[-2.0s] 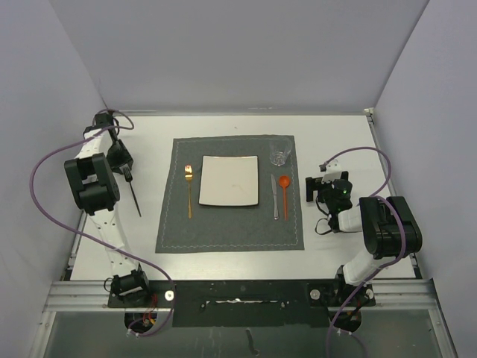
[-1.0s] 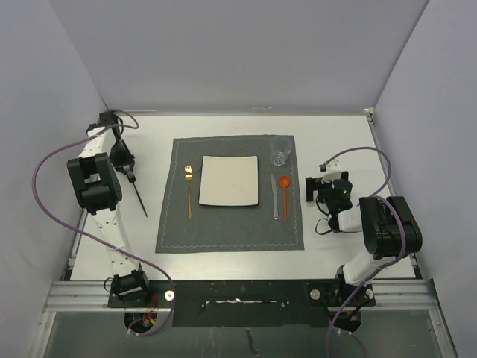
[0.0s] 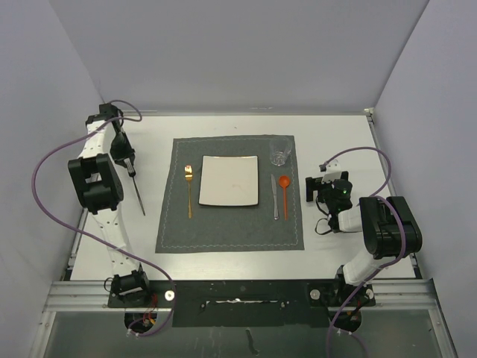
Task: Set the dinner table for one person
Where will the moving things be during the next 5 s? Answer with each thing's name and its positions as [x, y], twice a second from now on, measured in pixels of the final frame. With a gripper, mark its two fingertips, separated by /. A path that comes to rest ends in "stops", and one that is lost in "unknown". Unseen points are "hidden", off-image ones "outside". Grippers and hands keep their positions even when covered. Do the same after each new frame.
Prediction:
black fork: [135, 185] [141, 179] [149, 177] [158, 174] [156, 173] [153, 172] [152, 167] [154, 174] [158, 181] stops
robot's left gripper: [127, 166]/[132, 164] [134, 159]/[139, 157] [141, 158]/[145, 156] [154, 152]/[159, 151] [155, 151]/[160, 150] [148, 149]/[152, 148] [144, 144]/[148, 143] [142, 141]/[143, 140] [141, 146]/[147, 146] [149, 167]/[157, 166] [152, 181]/[159, 180]

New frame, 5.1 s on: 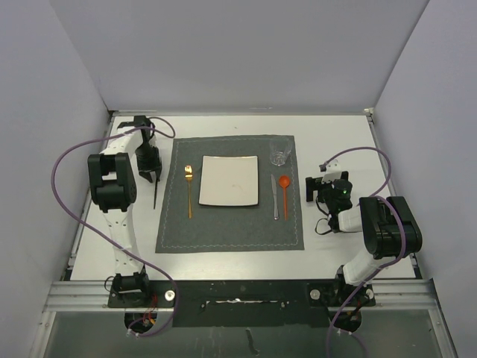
black fork: [157, 181] [157, 181] [156, 179] [156, 174] [163, 176] [170, 179] [173, 181] [175, 181] [176, 183] [176, 186] [176, 189]
robot's left gripper: [153, 181]/[159, 180] [156, 180]/[158, 180] [155, 177]/[156, 177] [156, 172]/[157, 172] [164, 176]/[165, 176] [171, 179]/[172, 179] [174, 179]/[176, 179] [176, 179]/[177, 179] [177, 181]/[178, 181] [177, 185]/[178, 185] [177, 188]/[179, 188]

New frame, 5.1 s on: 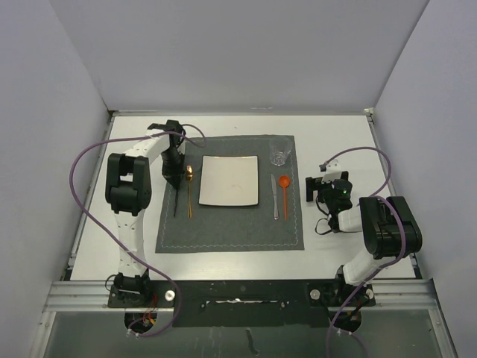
robot's left gripper: [177, 188]/[179, 188] [177, 188]/[179, 188] [175, 189]/[178, 189] [174, 190]/[180, 190] [173, 190]/[181, 190] [171, 185]/[180, 185] [185, 191]/[193, 191] [188, 195]/[192, 195] [188, 196]/[192, 195] [187, 196]/[189, 196] [186, 197]/[187, 197]

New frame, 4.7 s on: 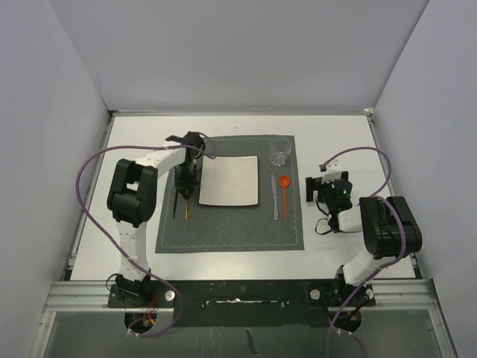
robot's left gripper: [186, 197]/[188, 197] [186, 197]/[187, 197] [185, 195]/[186, 195] [184, 196]/[186, 196] [178, 196]/[187, 196] [178, 190]/[192, 191] [174, 180]/[189, 181] [168, 192]/[169, 192] [168, 200]/[170, 200] stops

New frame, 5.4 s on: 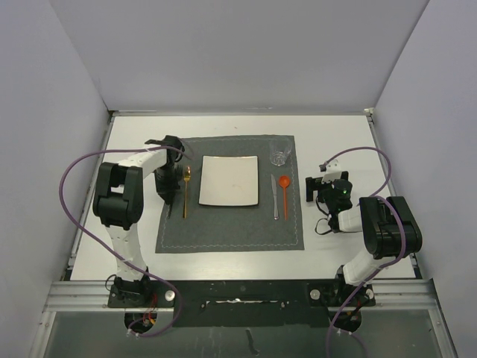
robot's left gripper: [168, 203]/[169, 203] [168, 203]/[169, 203] [169, 204]/[170, 204] [170, 204]/[171, 204] [152, 196]/[177, 194] [150, 167]/[178, 162] [147, 162]/[177, 160] [156, 171]/[183, 172] [160, 169]/[188, 170] [164, 167]/[191, 170] [164, 168]/[192, 172]
robot's right gripper: [310, 186]/[334, 182] [310, 186]/[334, 182] [310, 186]/[334, 182] [310, 186]/[334, 182] [310, 186]/[334, 182] [310, 186]/[334, 182] [310, 186]/[334, 182] [309, 186]/[333, 182] [314, 152]/[342, 151] [305, 178]/[333, 175] [309, 178]/[337, 176]

